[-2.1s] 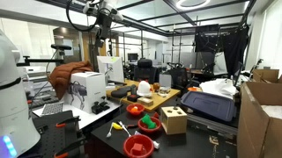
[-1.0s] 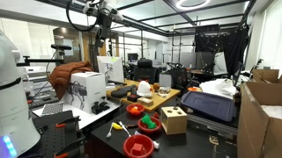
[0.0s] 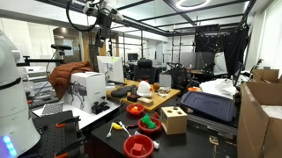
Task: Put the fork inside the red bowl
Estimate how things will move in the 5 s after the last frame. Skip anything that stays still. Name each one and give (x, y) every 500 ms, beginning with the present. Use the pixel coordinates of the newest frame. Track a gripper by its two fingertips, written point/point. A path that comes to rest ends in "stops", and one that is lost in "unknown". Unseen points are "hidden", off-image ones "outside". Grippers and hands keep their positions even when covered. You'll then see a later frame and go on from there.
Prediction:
gripper: (101, 48)/(97, 47) (101, 48)/(97, 47) (113, 55)/(109, 53) (127, 68)/(122, 65) (133, 77)/(127, 73) (131, 83)/(124, 80) (133, 93)/(126, 89) (133, 102)/(127, 98) (131, 111)/(126, 107) (125, 115)/(122, 109) (121, 117)/(121, 112)

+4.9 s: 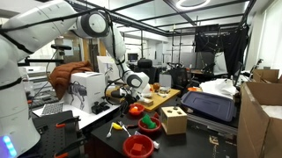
white plastic fork: (125, 129) (125, 129) (125, 129) (125, 129) (125, 129) (125, 129) (125, 129) (126, 129) (127, 128) (128, 120) (127, 106)
gripper: (122, 117)/(121, 111) (118, 121)/(121, 115) (118, 123)/(125, 119) (116, 125)/(125, 123) (121, 126)/(130, 123) (120, 127)/(130, 125) (117, 131)/(127, 129) (120, 132)/(126, 131) (124, 130)/(125, 130) (126, 119)/(127, 118) (127, 106)/(128, 106)

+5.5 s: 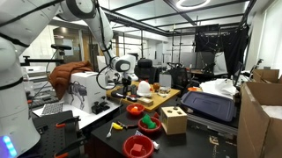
white plastic fork: (126, 92) (127, 89) (126, 93) (126, 97) (126, 101) (128, 105) (130, 107) (130, 106) (131, 105) (131, 107) (131, 108)
gripper: (124, 99)/(125, 98) (126, 94)/(125, 93) (128, 97)/(127, 97) (127, 102)/(126, 101) (124, 103)/(123, 103) (125, 107)/(124, 106) (128, 108)/(127, 108) (129, 106)/(128, 106) (128, 103)/(127, 102) (128, 105)/(126, 104) (132, 105)/(125, 102)

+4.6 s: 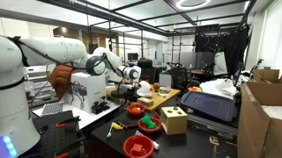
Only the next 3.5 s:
gripper: (129, 105)/(126, 104) (132, 104)/(126, 101) (139, 97)/(132, 94) (140, 92)/(133, 89) (138, 90)/(133, 87) (143, 89)/(138, 86) (156, 87)/(150, 85) (164, 86)/(156, 84)

